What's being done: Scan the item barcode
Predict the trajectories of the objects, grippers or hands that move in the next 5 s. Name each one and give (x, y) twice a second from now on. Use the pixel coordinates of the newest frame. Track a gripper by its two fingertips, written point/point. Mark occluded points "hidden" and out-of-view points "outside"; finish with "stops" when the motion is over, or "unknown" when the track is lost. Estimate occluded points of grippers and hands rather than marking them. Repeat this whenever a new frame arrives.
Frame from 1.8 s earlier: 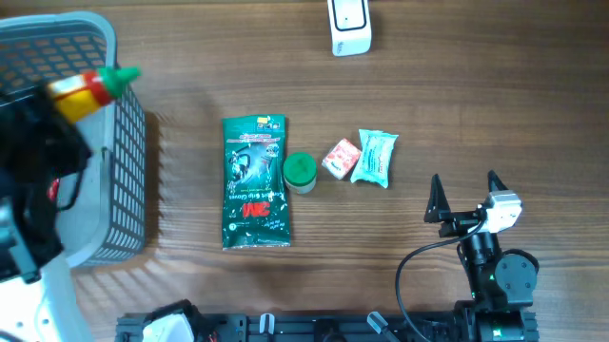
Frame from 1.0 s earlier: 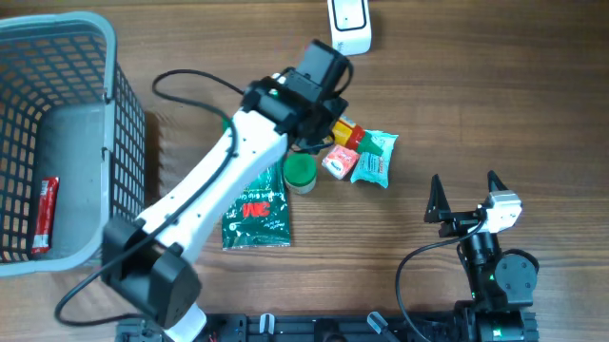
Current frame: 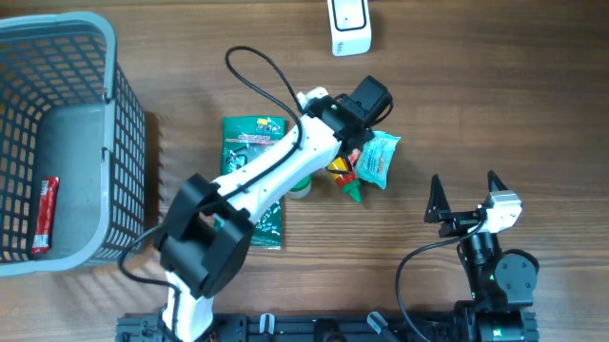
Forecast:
robot's left gripper: (312, 154)/(352, 133) (275, 111)/(322, 89) (153, 77)/(196, 31) outside/(2, 49) (1, 154)/(21, 93) (2, 184)/(12, 127) (22, 198)/(29, 144) (33, 212)/(29, 164) (41, 218)/(40, 175) (40, 221)/(39, 188) (48, 219)/(48, 219)

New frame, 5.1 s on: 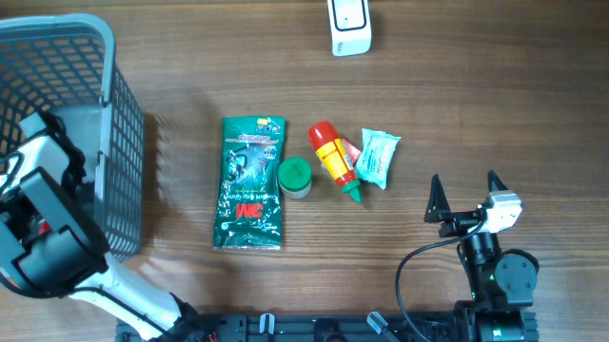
red and yellow sauce bottle: (334, 160) (334, 160) (334, 160) (334, 160) (334, 160) (334, 160) (327, 156) (309, 144) (299, 137) stops
red stick sachet: (55, 209) (82, 199) (78, 199) (82, 201) (219, 173) (357, 145) (375, 183) (379, 198) stops
light teal wipes pack: (377, 158) (377, 158) (377, 158) (377, 158) (377, 158) (377, 158) (371, 157) (363, 156) stops
small pink packet: (343, 158) (343, 158) (343, 158) (343, 158) (343, 158) (343, 158) (338, 154) hidden (321, 143) stops
robot's left gripper: (52, 217)/(52, 217) (57, 196)/(51, 148) (84, 233)/(63, 207) (72, 216)/(72, 216) (64, 78)/(64, 77) (353, 111)/(353, 111) (390, 171)/(390, 171) (339, 160)/(384, 158) (203, 28)/(259, 0) (73, 34)/outside outside/(27, 70)
robot's right gripper: (436, 176)/(487, 172) (436, 176)/(487, 172) (436, 176)/(487, 172) (436, 176)/(487, 172) (436, 176)/(487, 172) (435, 176)/(487, 172) (435, 176)/(487, 172) (435, 176)/(487, 172) (435, 176)/(487, 172) (435, 176)/(487, 172) (419, 183)/(428, 186)

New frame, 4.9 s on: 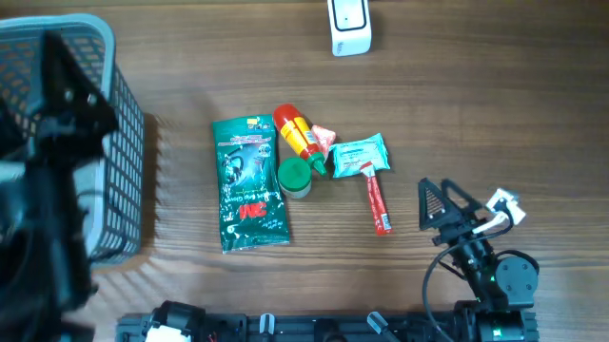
red stick sachet: (377, 199) (377, 199) (377, 199) (376, 199) (374, 201) (376, 212) (392, 241) (392, 241) (363, 232) (364, 225) (361, 223)
robot's left gripper: outside/(55, 33) outside outside outside outside outside outside outside outside outside (132, 188)/(185, 185)
robot's right gripper: (423, 180)/(443, 180) (390, 204)/(396, 209) (379, 195)/(382, 198) (385, 209)/(385, 209) (375, 199)/(376, 199) (370, 213)/(383, 230) (368, 196)/(393, 221) (377, 217)/(402, 223) (375, 219)/(376, 219) (394, 217)/(394, 218) (387, 216)/(388, 217)

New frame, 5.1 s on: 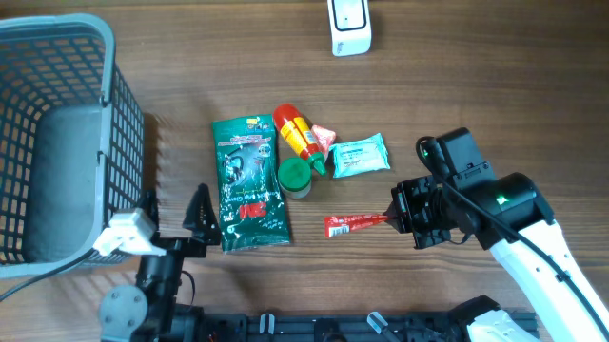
red stick sachet: (361, 223) (359, 220) (359, 222) (366, 200) (376, 160) (373, 81) (382, 15) hidden (379, 17) (493, 99) (606, 181)
robot's left gripper: (152, 186)/(202, 184) (182, 190)/(225, 187) stops
robot's right gripper: (387, 216)/(387, 217) (385, 213)/(385, 214) (385, 215)/(385, 216) (395, 197)/(395, 198) (412, 173)/(413, 177) (386, 74)/(386, 75) (398, 10)/(399, 11) outside outside outside outside

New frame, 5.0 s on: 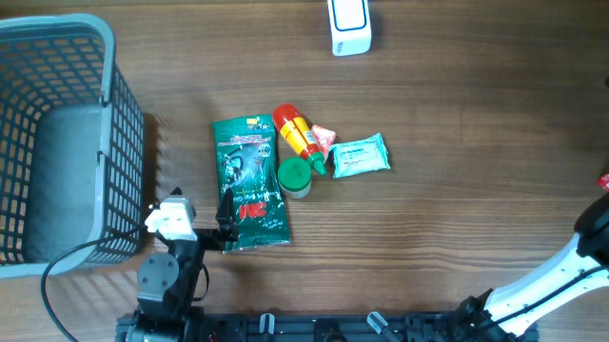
light teal wipes pack: (360, 156) (360, 156) (360, 156) (360, 155) (371, 161) (398, 176) (400, 177) (398, 176) (328, 179) (315, 167) (291, 180)
robot's right gripper: outside outside (357, 104)/(379, 129) (347, 129)/(362, 149) (355, 146)/(355, 146) (387, 148)/(415, 152) (375, 166)/(405, 180) (392, 174)/(394, 174) (327, 177)/(328, 178) (315, 165)/(315, 166) (297, 171)/(296, 170)

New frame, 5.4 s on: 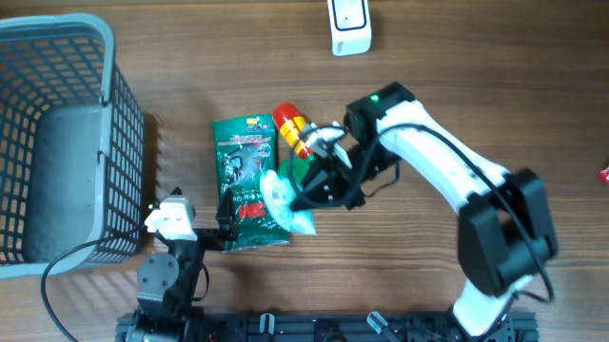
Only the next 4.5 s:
light teal wipes pack: (286, 202) (313, 250) (300, 208) (326, 141) (348, 83) (357, 53) (364, 29) (520, 81) (590, 151) (599, 166)
robot's right gripper: (292, 205)/(291, 203) (318, 252)/(317, 250) (301, 218)/(301, 218) (329, 135)/(329, 134) (353, 90)/(353, 90) (363, 33)/(364, 33) (362, 32)/(363, 33) (520, 53)/(521, 54) (607, 141)/outside (583, 74)/(595, 126)

